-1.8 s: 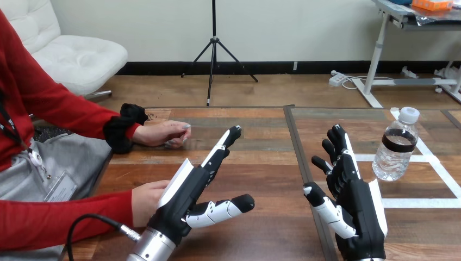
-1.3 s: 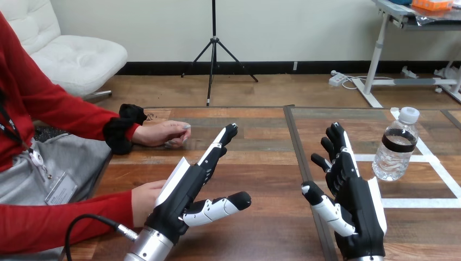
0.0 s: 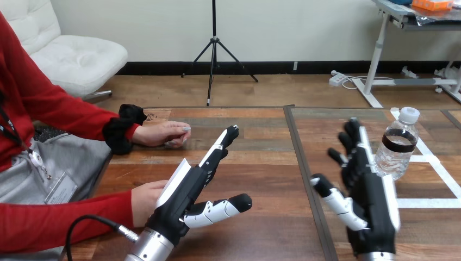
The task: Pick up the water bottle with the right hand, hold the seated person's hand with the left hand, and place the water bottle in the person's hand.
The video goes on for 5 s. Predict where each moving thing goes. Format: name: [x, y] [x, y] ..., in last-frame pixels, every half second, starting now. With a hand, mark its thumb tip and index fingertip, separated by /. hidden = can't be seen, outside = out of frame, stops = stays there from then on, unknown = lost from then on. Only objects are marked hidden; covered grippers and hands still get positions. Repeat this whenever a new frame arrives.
left robot hand: [248, 201]/[236, 128] [248, 202]/[235, 129] [251, 206]/[235, 130] [252, 209]/[235, 131] [251, 210]/[234, 131] [251, 210]/[234, 131] [251, 211]/[234, 132] [251, 212]/[234, 132] [249, 211]/[232, 131] [247, 209]/[230, 129] [246, 209]/[228, 129]
right robot hand: [315, 179]/[354, 120] [336, 174]/[381, 122] [359, 170]/[412, 121] [376, 161]/[432, 114] [388, 149]/[445, 105] [400, 137]/[458, 96] [396, 138]/[457, 100] [388, 141]/[453, 107] [391, 134]/[455, 103] [394, 126]/[456, 98] [387, 128]/[446, 104]

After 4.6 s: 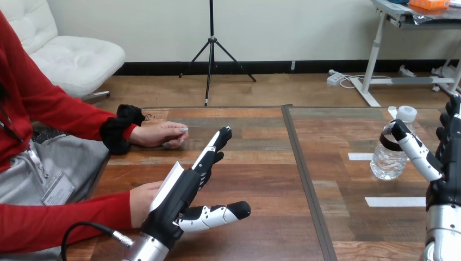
left robot hand: [246, 209]/[229, 129] [246, 208]/[228, 128] [245, 208]/[227, 128] [244, 208]/[226, 127] [243, 208]/[226, 127] [242, 208]/[225, 127] [241, 209]/[224, 126] [240, 210]/[224, 126] [240, 211]/[223, 125] [239, 213]/[223, 125] [237, 217]/[220, 129]
right robot hand: [395, 125]/[457, 97] [386, 129]/[443, 106] [376, 134]/[429, 116] [375, 134]/[425, 120] [375, 134]/[423, 123] [375, 135]/[421, 127] [375, 140]/[420, 133] [374, 144]/[420, 140] [372, 145]/[419, 140] [370, 143]/[418, 138] [370, 136]/[417, 133]

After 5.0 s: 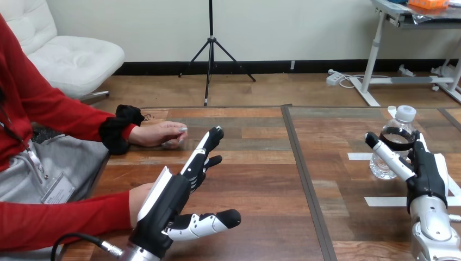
clear water bottle with black band: [395, 146] [393, 145] [391, 144] [389, 143] [389, 143] [381, 142] stops
left robot hand: [237, 217]/[220, 129] [236, 218]/[218, 129] [234, 220]/[216, 128] [234, 220]/[216, 126] [233, 221]/[216, 124] [230, 221]/[213, 118] [225, 222]/[208, 116] [223, 225]/[207, 118] [224, 227]/[209, 120] [225, 227]/[211, 120] [227, 226]/[213, 119]
right robot hand: [370, 136]/[417, 133] [368, 135]/[416, 131] [366, 134]/[415, 130] [362, 133]/[412, 129] [367, 144]/[416, 138] [370, 155]/[401, 150] [372, 153]/[395, 155] [370, 150]/[394, 155] [367, 147]/[393, 152] [363, 147]/[388, 152] [359, 150]/[381, 153]

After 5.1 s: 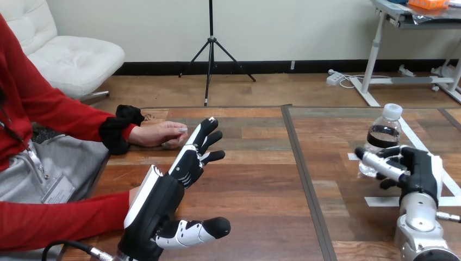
left robot hand: [227, 226]/[213, 119] [226, 224]/[212, 119] [226, 223]/[211, 118] [226, 222]/[211, 118] [226, 220]/[212, 118] [227, 219]/[212, 117] [225, 217]/[210, 117] [223, 216]/[209, 116] [222, 216]/[208, 115] [221, 216]/[209, 116] [218, 213]/[206, 115]
right robot hand: [358, 151]/[380, 154] [360, 150]/[382, 153] [361, 149]/[384, 152] [363, 149]/[386, 153] [365, 148]/[386, 156] [365, 148]/[387, 155] [366, 148]/[394, 154] [366, 148]/[400, 152] [367, 148]/[417, 149] [367, 146]/[426, 147] [368, 144]/[425, 146]

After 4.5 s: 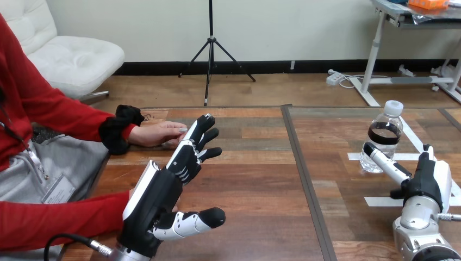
left robot hand: [221, 216]/[209, 116] [218, 213]/[206, 115] [217, 213]/[204, 115] [215, 213]/[202, 116] [214, 216]/[202, 120] [211, 218]/[198, 125] stops
right robot hand: [367, 146]/[426, 147] [368, 144]/[425, 146] [367, 142]/[422, 142] [365, 136]/[420, 136] [367, 126]/[421, 124] [370, 117]/[422, 115] [372, 116]/[424, 113] [371, 116]/[424, 113] [370, 118]/[424, 114] [366, 121]/[421, 110] [359, 125]/[417, 104]

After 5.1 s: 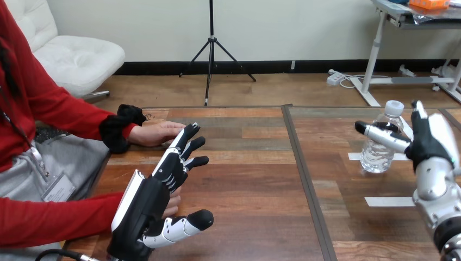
clear water bottle with black band: [382, 139] [382, 139] [382, 139] [382, 139] [382, 139] [382, 139] [371, 143] [358, 148] [345, 154] stops
left robot hand: [210, 217]/[197, 125] [213, 219]/[199, 125] [217, 221]/[202, 126] [219, 226]/[204, 129] [217, 228]/[202, 133] [214, 229]/[199, 133] [214, 230]/[198, 135] [214, 231]/[199, 137] stops
right robot hand: [358, 126]/[416, 103] [363, 114]/[422, 83] [363, 107]/[422, 72] [359, 112]/[416, 74] [356, 116]/[409, 79] [353, 119]/[397, 86] [348, 120]/[385, 94] [341, 121]/[372, 103] [335, 121]/[359, 112] [330, 119]/[354, 113] [329, 117]/[352, 109]
person's right hand: [180, 189]/[179, 200] [178, 190]/[179, 200] [178, 190]/[178, 200] [177, 190]/[177, 200] [175, 189]/[177, 201] [173, 187]/[176, 202] [172, 186]/[176, 202] stops

